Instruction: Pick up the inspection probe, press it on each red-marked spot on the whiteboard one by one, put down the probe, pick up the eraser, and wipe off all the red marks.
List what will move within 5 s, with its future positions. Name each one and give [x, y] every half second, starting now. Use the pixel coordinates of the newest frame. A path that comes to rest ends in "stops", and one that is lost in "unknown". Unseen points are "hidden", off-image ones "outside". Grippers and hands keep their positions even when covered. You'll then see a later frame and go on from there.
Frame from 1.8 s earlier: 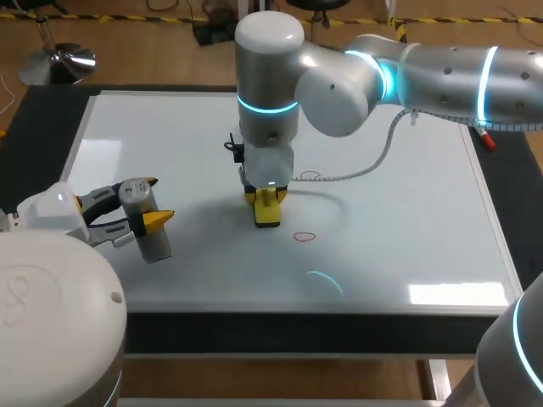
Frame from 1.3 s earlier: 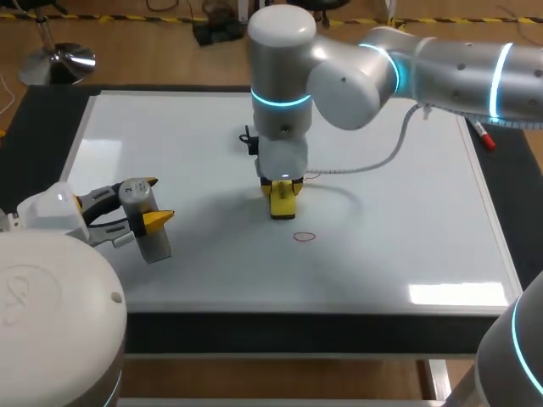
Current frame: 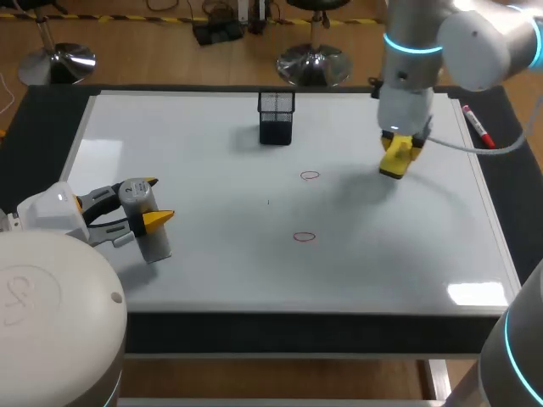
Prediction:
grey inspection probe: [145, 220] [145, 220] [145, 220] [165, 202] [209, 165] [257, 133] [295, 123] [310, 127] [310, 132] [311, 137] [311, 137]
yellow whiteboard eraser: [399, 155] [429, 162] [436, 164] stops
robot's left gripper: [155, 196] [155, 196] [155, 196] [173, 184] [222, 141] [273, 107] [315, 102] [325, 110] [326, 114] stops
robot's right gripper: [402, 152] [437, 161] stops

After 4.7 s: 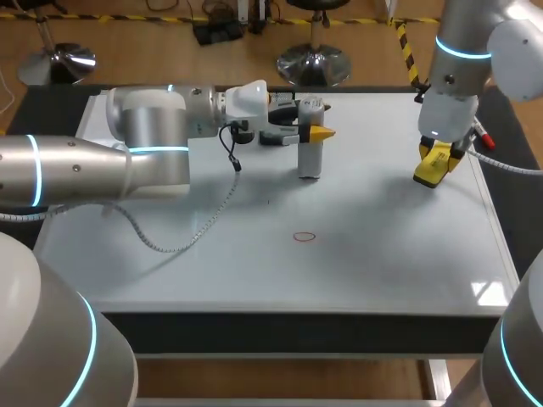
grey inspection probe: [311, 137] [311, 135] [312, 119] [314, 76] [313, 39] [314, 27] [315, 26] [316, 26] [316, 26] [316, 26] hidden
yellow whiteboard eraser: [436, 164] [436, 164] [436, 164] [436, 164] [436, 164] [436, 164] [436, 164] [407, 170] [370, 178] [335, 185] [302, 187]
robot's left gripper: [325, 118] [325, 117] [328, 102] [331, 54] [329, 11] outside [330, 2] stops
robot's right gripper: [439, 162] [439, 162] [439, 162] [439, 162] [439, 162] [439, 162] [439, 162] [438, 162] [381, 172] [336, 181] [303, 182]

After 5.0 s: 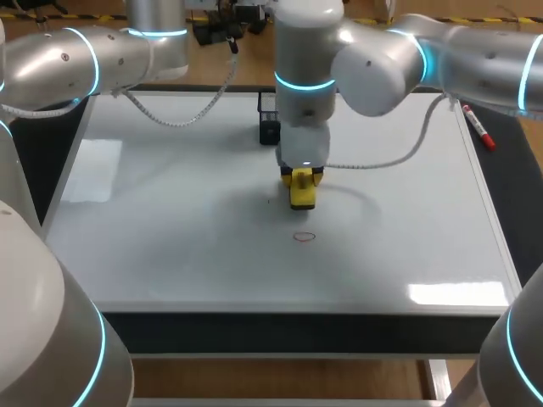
grey inspection probe: hidden hidden hidden hidden [316, 26] [316, 26] [316, 26] [316, 26] [316, 27] [324, 30] [339, 44]
yellow whiteboard eraser: [302, 187] [301, 181] [310, 177] [326, 174] [346, 168] [376, 159] [410, 164] [437, 169] stops
robot's left gripper: [330, 2] [330, 2] [330, 2] [330, 2] [330, 2] [330, 2] [330, 2] [330, 2] [330, 2] [341, 5] [362, 22]
robot's right gripper: [303, 182] [297, 175] [310, 172] [328, 171] [345, 164] [381, 153] [424, 161] [440, 165] stops

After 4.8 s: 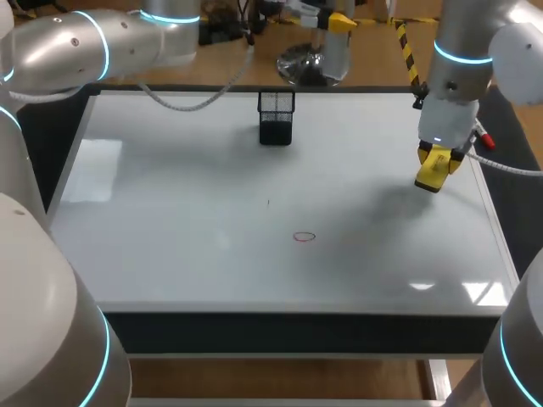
grey inspection probe: [338, 32] [341, 62] [335, 97] [323, 134] [315, 164] [310, 187] [303, 199] stops
robot's left gripper: [357, 11] [361, 43] [352, 80] [340, 121] [332, 147] [328, 171] [320, 185] [319, 188] [321, 190] stops

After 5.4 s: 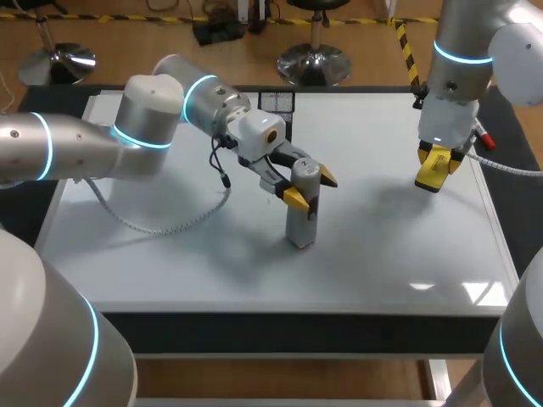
grey inspection probe: [303, 203] [277, 189] [249, 177] [217, 166] [195, 152] [186, 139] stops
yellow whiteboard eraser: [435, 168] [435, 168] [435, 168] [435, 168] [435, 168] [435, 168] [436, 169] [430, 184] [403, 215] [358, 241] [318, 251]
robot's left gripper: [321, 191] [299, 177] [262, 166] [228, 153] [204, 140] [195, 124] stops
robot's right gripper: [439, 165] [439, 165] [439, 165] [439, 165] [439, 165] [439, 165] [439, 165] [437, 180] [412, 209] [360, 237] [313, 244]

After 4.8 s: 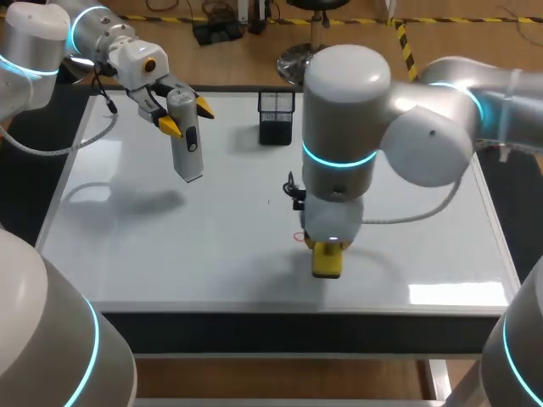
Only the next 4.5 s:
yellow whiteboard eraser: [327, 253] [303, 247] [287, 243] [299, 240] [321, 236] [337, 225] [351, 212] [355, 194] [347, 170] [338, 145]
robot's right gripper: [329, 245] [293, 238] [285, 236] [299, 235] [323, 232] [343, 221] [360, 199] [359, 198] [351, 167] [337, 139]

